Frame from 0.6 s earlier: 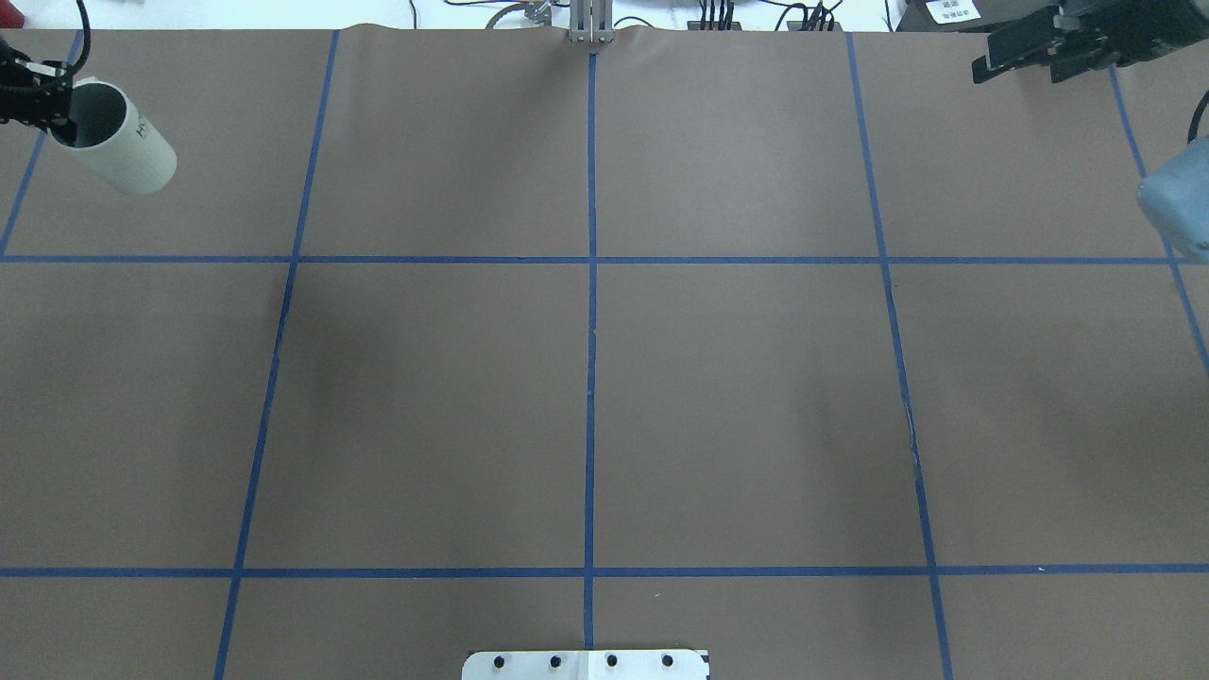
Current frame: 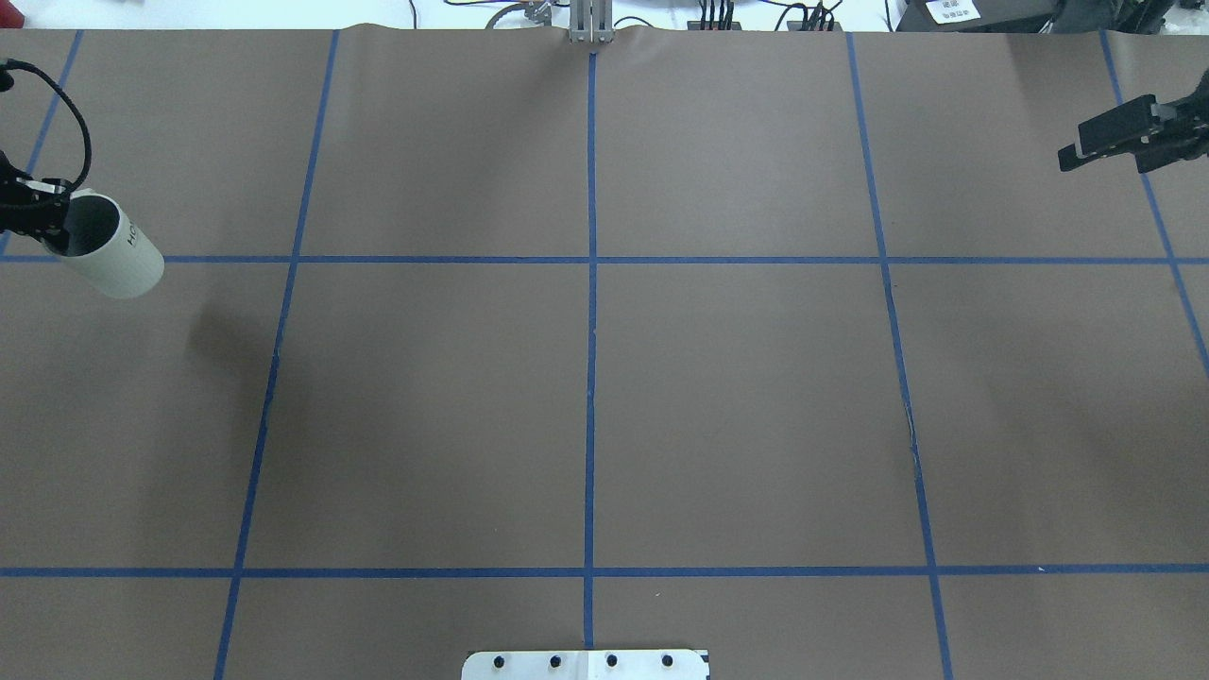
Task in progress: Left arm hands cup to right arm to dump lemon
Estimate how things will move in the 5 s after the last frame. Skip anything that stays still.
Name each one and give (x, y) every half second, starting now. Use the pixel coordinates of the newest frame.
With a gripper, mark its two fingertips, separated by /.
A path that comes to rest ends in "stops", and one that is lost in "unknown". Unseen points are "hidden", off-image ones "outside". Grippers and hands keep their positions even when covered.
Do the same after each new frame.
white mug: (108, 246) (112, 291) (117, 336) (115, 353) stops
robot's left gripper: (62, 240)/(65, 240) (80, 305)/(83, 304) (76, 332)/(79, 332) (54, 346)/(96, 343) (11, 327)/(92, 330) outside/(14, 259) outside outside outside outside outside
robot's right gripper: (1061, 160)/(1133, 161) (1089, 203)/(1162, 203) (1093, 216)/(1167, 217) (1105, 201)/(1181, 205) (1118, 212)/(1194, 215) (1171, 214)/outside outside outside outside stops

